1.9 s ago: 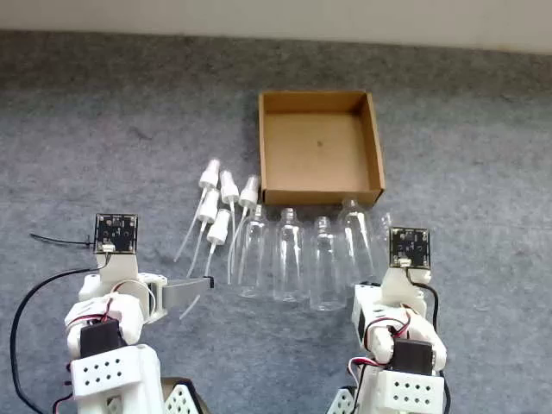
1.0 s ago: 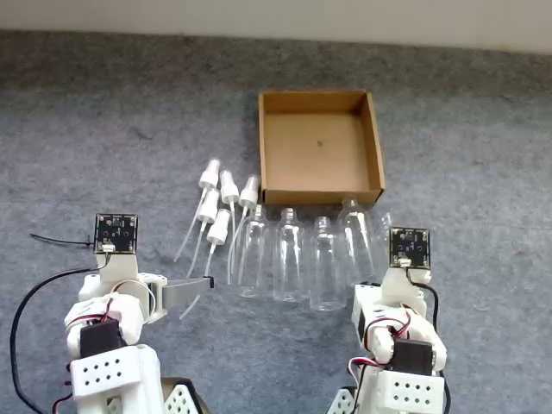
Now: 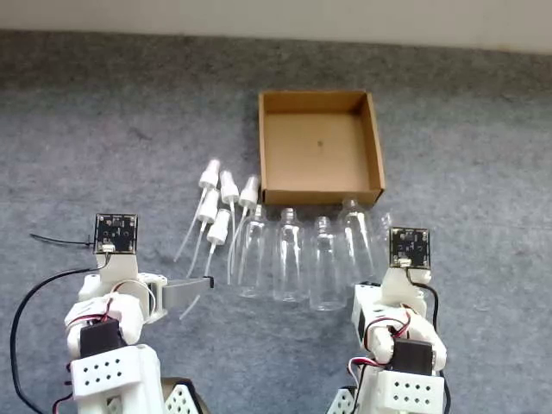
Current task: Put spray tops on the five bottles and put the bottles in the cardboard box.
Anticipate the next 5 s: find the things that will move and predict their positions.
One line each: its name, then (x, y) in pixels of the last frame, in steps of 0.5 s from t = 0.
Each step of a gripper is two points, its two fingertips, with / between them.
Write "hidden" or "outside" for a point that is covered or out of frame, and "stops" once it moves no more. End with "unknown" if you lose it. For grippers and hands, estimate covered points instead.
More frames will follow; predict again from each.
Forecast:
clear plastic bottle: (395, 261) (395, 261) (396, 261) (397, 261) (399, 261) (400, 260) (401, 260) (411, 261) (468, 244) (479, 231) (484, 229)
left gripper: (131, 283)/(212, 282) (131, 283)/(212, 282) (128, 283)/(209, 281) (122, 284)/(202, 279) (115, 285)/(194, 276) stops
right gripper: (366, 284)/(398, 287) (364, 283)/(396, 286) (369, 281)/(399, 284) (383, 279)/(410, 281) (397, 276)/(420, 278) (407, 257)/(426, 258) (407, 245)/(424, 246) (391, 275)/(412, 277) (449, 248)/(474, 254) (455, 231)/(493, 239) (462, 219)/(503, 228)

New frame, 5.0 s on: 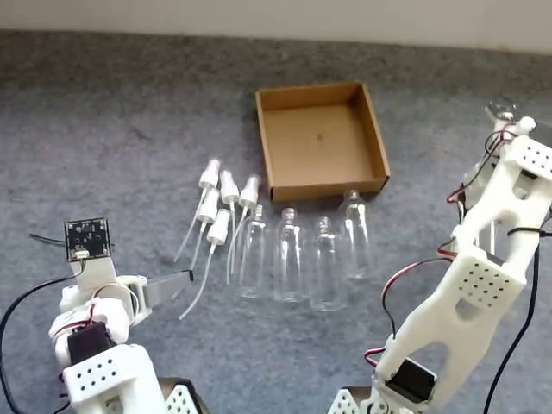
clear plastic bottle: (484, 229) (475, 224) (473, 224) (471, 224) (470, 224) (467, 223) (460, 217) (461, 208) (464, 201) (449, 206) (434, 229)
left gripper: (112, 285)/(191, 275) (112, 285)/(191, 275) (112, 285)/(191, 275) (112, 285)/(191, 275) (112, 285)/(191, 275) (112, 285)/(191, 275) (112, 285)/(191, 275) (112, 285)/(191, 275) (113, 284)/(193, 276) (120, 275)/(202, 280) (122, 255)/(208, 267)
right gripper: (462, 219)/(503, 228) (458, 212)/(494, 219) (455, 206)/(490, 213) (453, 200)/(487, 207) (451, 191)/(484, 199) (450, 188)/(482, 196) (443, 198)/(476, 203) (444, 202)/(476, 207) (444, 195)/(477, 200) (427, 189)/(463, 194) (408, 205)/(446, 206)

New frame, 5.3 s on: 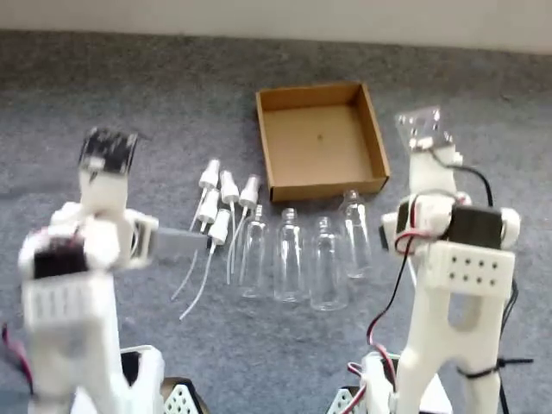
clear plastic bottle: (426, 259) (415, 268) (404, 277) (395, 285) (395, 285) (375, 278) (341, 267) (307, 256) (294, 254) (299, 251) (305, 247)
white spray top with tube: (203, 192) (203, 192) (203, 192) (202, 193) (201, 194) (217, 174) (246, 140) (275, 107) (318, 114) (314, 149) (300, 186)
left gripper: (121, 232)/(210, 242) (146, 209)/(212, 216) (171, 186)/(214, 189) (192, 169)/(215, 169) (197, 176)/(214, 178) (215, 156)/(234, 161) (243, 119)/(269, 127) (270, 81)/(303, 94) (314, 89)/(347, 104) (310, 127)/(341, 141) (290, 173)/(319, 186)
right gripper: (395, 235)/(435, 231) (382, 245)/(421, 239) (370, 256)/(407, 246) (360, 265)/(396, 252) (360, 265)/(396, 252) (340, 257)/(375, 243) (307, 245)/(341, 229) (274, 233)/(306, 215) (261, 230)/(293, 212) (268, 229)/(300, 210) (277, 226)/(311, 207)

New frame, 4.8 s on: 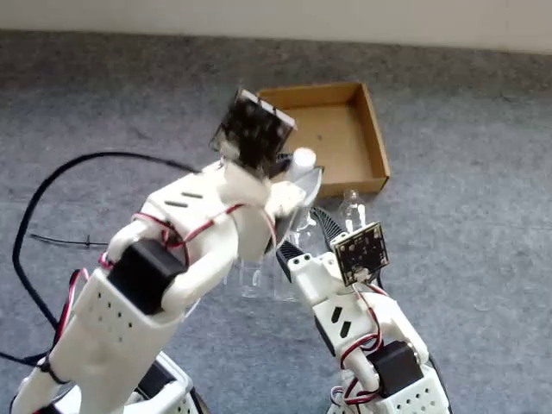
clear plastic bottle: (305, 247) (305, 247) (306, 245) (306, 245) (306, 246) (306, 246) (344, 210) (315, 141) (290, 87) (289, 90) (286, 90)
white spray top with tube: (301, 174) (298, 204) (297, 208) (298, 208) (303, 213) (300, 208) (343, 173) (313, 107) (287, 56) (287, 57) (281, 58)
left gripper: (291, 157)/(322, 169) (290, 196)/(316, 211) (285, 171)/(300, 172) (284, 177)/(292, 179) (293, 191)/(304, 195) (281, 174)/(290, 175) (199, 174)/(209, 174) (190, 193)/(200, 194) (183, 208)/(192, 210) stops
right gripper: (277, 227)/(311, 207) (277, 226)/(311, 206) (278, 223)/(312, 204) (279, 222)/(313, 205) (279, 224)/(313, 207) (279, 223)/(313, 207) (317, 173)/(361, 167) (292, 111)/(330, 106) (270, 63)/(304, 58) (269, 67)/(304, 62) (267, 69)/(300, 64)

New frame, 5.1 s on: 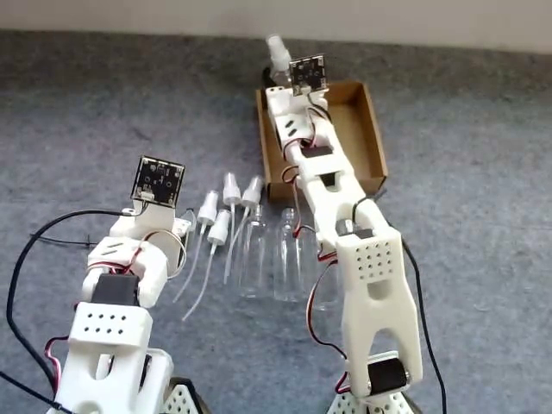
clear plastic bottle: (356, 235) (356, 235) (356, 235) (356, 235) (356, 235) (356, 235) (356, 235) (362, 237) (368, 239) (395, 252) (452, 280)
right gripper: (267, 69)/(299, 64) (268, 70)/(304, 65) (270, 71)/(309, 66) (272, 55)/(314, 51) (281, 34)/(324, 31) (316, 87)/(355, 83) (339, 147)/(377, 141) (345, 185)/(381, 180) (351, 223)/(386, 220) (376, 257)/(410, 257) (431, 284)/(465, 292)

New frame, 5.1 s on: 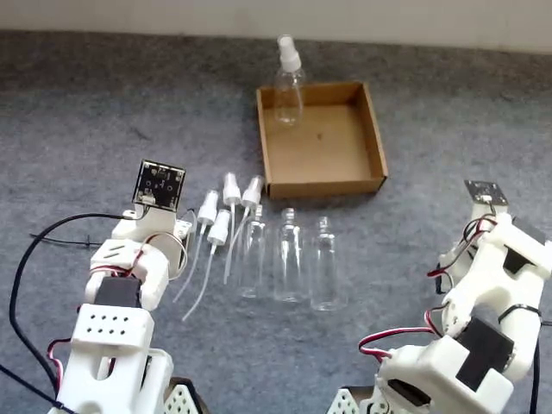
clear plastic bottle: (463, 285) (456, 264) (464, 258) (467, 256) (467, 256) (466, 258) (466, 260) (464, 260) (452, 237) (429, 217) (390, 273)
left gripper: (184, 210)/(193, 212) (184, 210)/(193, 212) (184, 210)/(193, 212) (184, 210)/(193, 212) (184, 210)/(193, 212) (184, 210)/(193, 212) (184, 210)/(193, 212) (184, 210)/(193, 212) (181, 210)/(192, 212) (180, 208)/(193, 211) (190, 199)/(203, 203)
right gripper: (442, 290)/(476, 298) (435, 261)/(472, 270) (443, 252)/(487, 259) (446, 250)/(492, 256) (447, 252)/(490, 257) (446, 259)/(487, 260) (444, 267)/(485, 266) (443, 267)/(481, 267) (427, 238)/(465, 240) (400, 209)/(438, 211) (358, 263)/(395, 254)

